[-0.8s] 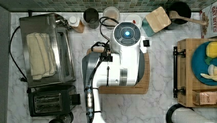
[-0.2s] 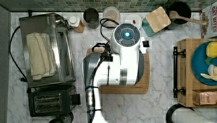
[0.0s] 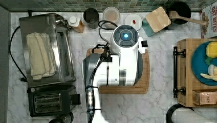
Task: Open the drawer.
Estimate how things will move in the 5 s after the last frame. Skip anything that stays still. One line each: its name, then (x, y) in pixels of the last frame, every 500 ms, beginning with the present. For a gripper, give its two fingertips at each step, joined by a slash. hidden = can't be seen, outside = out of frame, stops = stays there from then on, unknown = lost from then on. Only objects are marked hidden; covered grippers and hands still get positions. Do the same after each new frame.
gripper: (127, 62)/(113, 52) (134, 62)/(118, 59) (147, 63)/(130, 62) (166, 64)/(149, 63) (186, 73)/(169, 71) (189, 75)/(173, 72) (189, 70)/(173, 70) (187, 68)/(172, 69) (188, 66)/(173, 66) (187, 66)/(172, 65) (182, 67)/(167, 67)

